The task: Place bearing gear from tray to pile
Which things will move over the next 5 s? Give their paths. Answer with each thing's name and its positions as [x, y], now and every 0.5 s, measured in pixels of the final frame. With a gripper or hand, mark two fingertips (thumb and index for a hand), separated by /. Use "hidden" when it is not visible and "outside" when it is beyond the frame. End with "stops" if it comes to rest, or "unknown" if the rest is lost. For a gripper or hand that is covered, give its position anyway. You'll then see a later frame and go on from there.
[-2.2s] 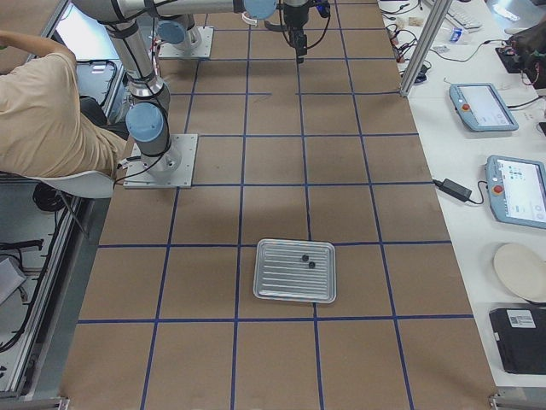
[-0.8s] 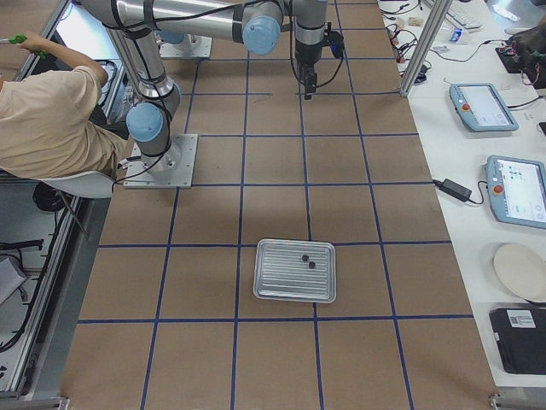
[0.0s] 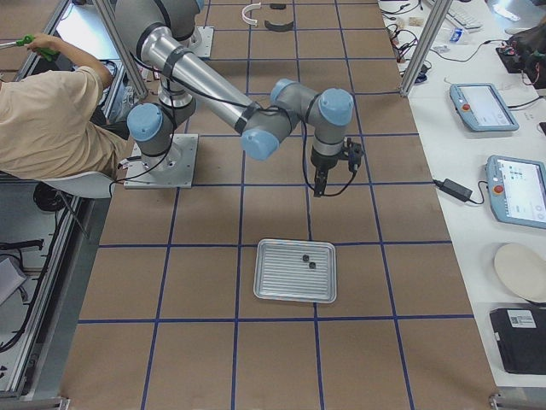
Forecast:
small black bearing gear: [305, 257] [305, 257] [305, 257] [305, 257] [304, 258] [304, 259] [305, 207] [298, 166] [288, 129] [278, 93] [276, 85]
human hand on the left: [27, 39]/[24, 45] [10, 28]/[5, 34] outside outside outside [49, 6]/[48, 12] [48, 7]/[46, 13] outside outside outside outside
robot's right gripper: [320, 173]/[317, 196] [317, 227]/[313, 251] [312, 242]/[306, 265] [310, 247]/[305, 266] [308, 252]/[306, 263] [305, 256]/[304, 262] [304, 205]/[303, 210] [295, 122]/[296, 126] [282, 90]/[283, 94] [275, 81]/[275, 85] [290, 76]/[293, 87]

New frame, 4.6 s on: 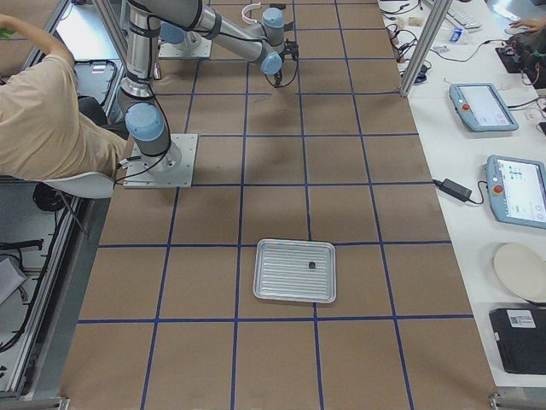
small black bearing gear: [276, 85] [276, 85] [276, 85] [276, 85] [276, 85] [276, 85] [276, 85] [276, 85] [279, 80] [285, 69] hidden
small black bearing gear: [311, 265] [311, 265] [311, 265] [311, 265] [311, 265] [311, 265] [311, 265] [311, 265] [312, 265] [313, 267] [317, 245]
robot's left gripper: outside outside [290, 4]/[292, 14] [284, 41]/[286, 53] [279, 61]/[280, 73] [275, 73]/[277, 85] [275, 76]/[278, 88] [275, 79]/[277, 89] [276, 83]/[276, 87] [283, 75]/[283, 78] [293, 45]/[294, 48]
robot's right gripper: [277, 79]/[278, 84] [293, 77]/[297, 90] [306, 107]/[311, 123] [308, 170]/[315, 190] [304, 230]/[312, 252] [310, 257]/[320, 279] [308, 258]/[315, 277] [308, 260]/[313, 274] [311, 261]/[315, 272] [313, 260]/[316, 271] [314, 261]/[316, 268]

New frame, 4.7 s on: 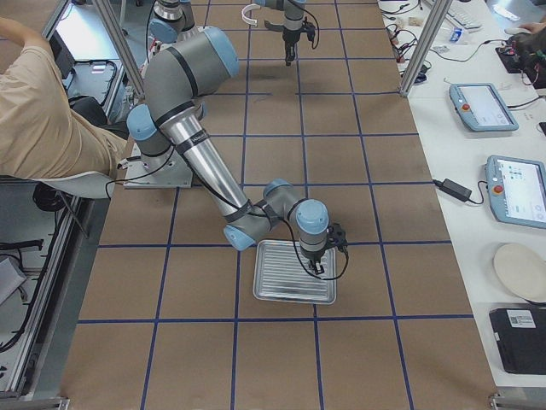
small black bearing gear: [313, 267] [321, 226] [329, 185] [328, 143] [307, 106] [293, 92] [279, 78] stops
human hand on the left: outside outside outside outside outside outside outside outside [11, 20]/[6, 25] [25, 32]/[21, 38] [39, 45]/[35, 50]
robot's left gripper: [287, 62]/[288, 65] [294, 32]/[295, 35] [288, 12]/[288, 15] [279, 6]/[279, 9] [275, 12]/[275, 14] [276, 7]/[276, 14] [285, 1]/[284, 11] [288, 8]/[289, 18] [289, 21]/[292, 32] [289, 50]/[292, 62] [285, 65]/[288, 77]
robot's right gripper: [313, 262]/[316, 270] [321, 249]/[323, 255] [331, 196]/[333, 201] [326, 136]/[329, 140] [305, 98]/[306, 102] [285, 79]/[286, 83] [277, 74]/[277, 77] [285, 72]/[285, 79] [298, 68]/[298, 81] [305, 66]/[304, 81] [303, 55]/[304, 71]

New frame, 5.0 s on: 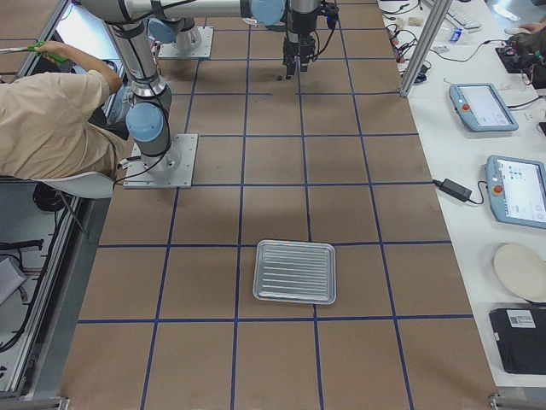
human hand on the left: [39, 45]/[35, 50] [35, 42]/[31, 47] [31, 38]/[27, 43] [28, 36]/[24, 41] outside outside outside [85, 70]/[79, 75] [109, 86]/[102, 91] outside outside
robot's left gripper: [285, 65]/[288, 78] [279, 69]/[281, 81] [279, 71]/[281, 83] [279, 76]/[280, 82] [286, 70]/[287, 73] [293, 36]/[294, 38] [286, 13]/[286, 15] [279, 9]/[278, 11] [277, 8]/[276, 13] outside/[283, 1] outside
robot's right gripper: [303, 55]/[304, 71] [298, 53]/[304, 68] [298, 54]/[302, 70] [296, 44]/[299, 60] [298, 45]/[301, 61] [300, 51]/[302, 67] [298, 53]/[301, 69] stops

